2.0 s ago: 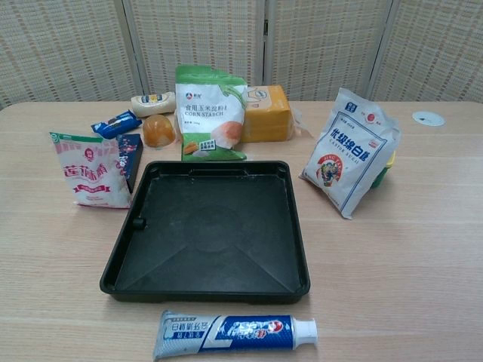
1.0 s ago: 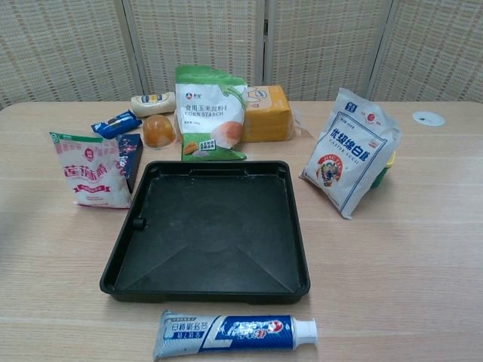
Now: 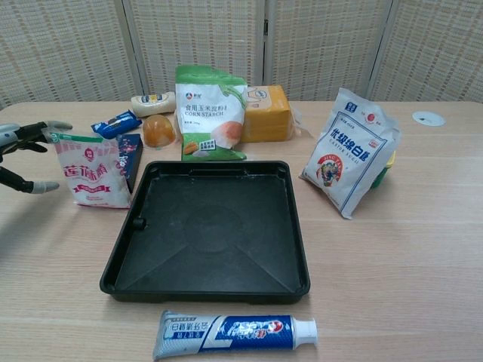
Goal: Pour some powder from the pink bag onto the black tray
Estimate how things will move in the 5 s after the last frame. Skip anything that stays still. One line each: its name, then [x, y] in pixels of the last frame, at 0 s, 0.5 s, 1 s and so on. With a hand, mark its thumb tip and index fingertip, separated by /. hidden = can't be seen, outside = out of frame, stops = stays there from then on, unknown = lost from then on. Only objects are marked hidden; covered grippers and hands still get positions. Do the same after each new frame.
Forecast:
pink and white powder bag: [93, 170] [93, 170] [96, 171] [99, 171] [98, 169] [94, 166] [82, 140] [74, 111] [91, 118] [116, 143] [129, 163]
five-fingered robot hand: [59, 185]/[72, 127] [81, 195]/[90, 142] [97, 202]/[102, 157] [103, 201]/[107, 165] [103, 198]/[106, 165] [101, 194]/[103, 161] [92, 171]/[90, 137] [82, 145]/[81, 110] [89, 152]/[97, 118] [100, 169]/[120, 139] [105, 177]/[138, 151]

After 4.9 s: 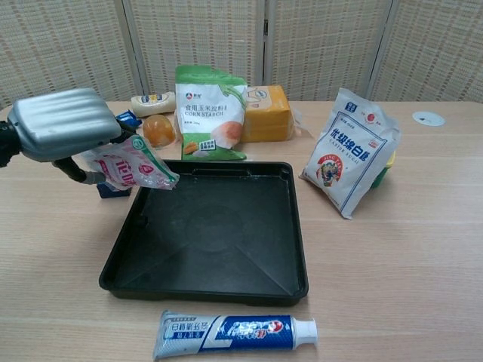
pink and white powder bag: [130, 162] [128, 167] [122, 179] [120, 184] [118, 191] [124, 188] [126, 167] [103, 131] [84, 132] [92, 162] [102, 172]
five-fingered robot hand: [106, 177]/[137, 150] [102, 177]/[140, 154] [95, 184]/[137, 167] [93, 186]/[136, 173] [91, 189]/[134, 179] [95, 189]/[137, 176] [104, 186]/[136, 153] [98, 162]/[110, 128] [85, 166]/[90, 133] [88, 193]/[98, 159] [97, 196]/[109, 162]

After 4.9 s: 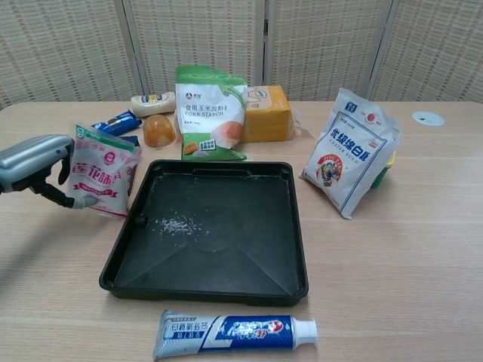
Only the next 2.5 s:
five-fingered robot hand: [98, 200]/[108, 167] [94, 180]/[115, 141] [83, 172]/[109, 127] [61, 155]/[83, 105] [13, 130]/[23, 77] outside

